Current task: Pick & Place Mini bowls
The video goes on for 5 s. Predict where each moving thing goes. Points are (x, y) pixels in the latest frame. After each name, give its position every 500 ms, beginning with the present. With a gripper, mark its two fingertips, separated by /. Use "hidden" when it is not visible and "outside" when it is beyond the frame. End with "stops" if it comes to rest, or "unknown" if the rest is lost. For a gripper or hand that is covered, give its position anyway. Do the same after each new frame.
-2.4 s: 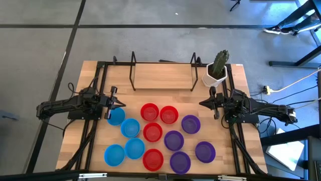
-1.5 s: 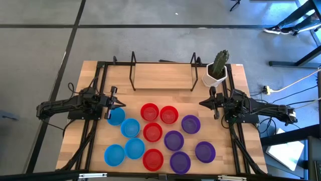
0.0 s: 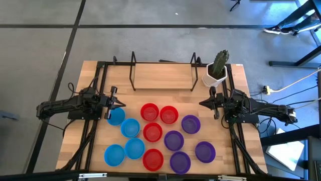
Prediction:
robot's left gripper: (126, 106)/(126, 106) (126, 106)/(126, 106) (126, 106)/(126, 106) (126, 106)/(126, 106) (126, 106)/(126, 106) (126, 106)/(126, 106) (125, 106)/(125, 106) (125, 106)/(125, 106) (125, 105)/(125, 105) (124, 104)/(124, 105) (113, 92)/(113, 92)

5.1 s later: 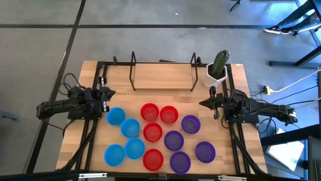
purple mini bowl: (191, 124) (191, 124) (191, 124) (191, 124) (191, 124) (191, 124) (191, 124) (191, 124) (191, 123) (191, 121) (194, 115)
robot's left gripper: (116, 91)/(116, 91) (121, 93)/(121, 93) stops
robot's right gripper: (199, 104)/(199, 104) (199, 100)/(199, 99) (201, 102)/(201, 102) (191, 103)/(191, 102) (192, 118)/(193, 110) (192, 121)/(193, 112) (191, 121)/(192, 113) (190, 121)/(191, 113) (190, 121)/(191, 116) (189, 117)/(189, 117) (195, 105)/(195, 105)

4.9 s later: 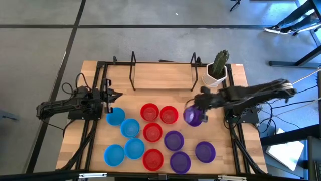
purple mini bowl: (193, 116) (197, 113) (193, 108) (179, 78) stops
robot's right gripper: (192, 106)/(192, 106) (198, 106)/(198, 106) (194, 98)/(194, 98) (184, 65)/(184, 65) (182, 68)/(182, 68) (179, 73)/(179, 73) (180, 72)/(180, 72) (181, 71)/(182, 66) (162, 63)/(163, 57) (198, 84)/(198, 83) (205, 107)/(205, 107)

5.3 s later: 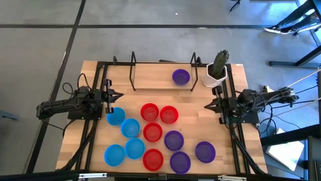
robot's left gripper: (123, 94)/(123, 94) (123, 94)/(123, 94) (123, 94)/(123, 94) (123, 94)/(123, 95) (124, 95)/(124, 95) (124, 95)/(124, 95) (124, 95)/(124, 95) (124, 95)/(124, 95) (120, 93)/(120, 93) (128, 87)/(128, 87) (120, 97)/(121, 98)
robot's right gripper: (204, 108)/(204, 108) (202, 111)/(202, 111) (203, 110)/(203, 110) (201, 111)/(201, 111) (199, 108)/(199, 107) (199, 109)/(199, 108) (198, 110)/(198, 109) (197, 111)/(197, 110) stops

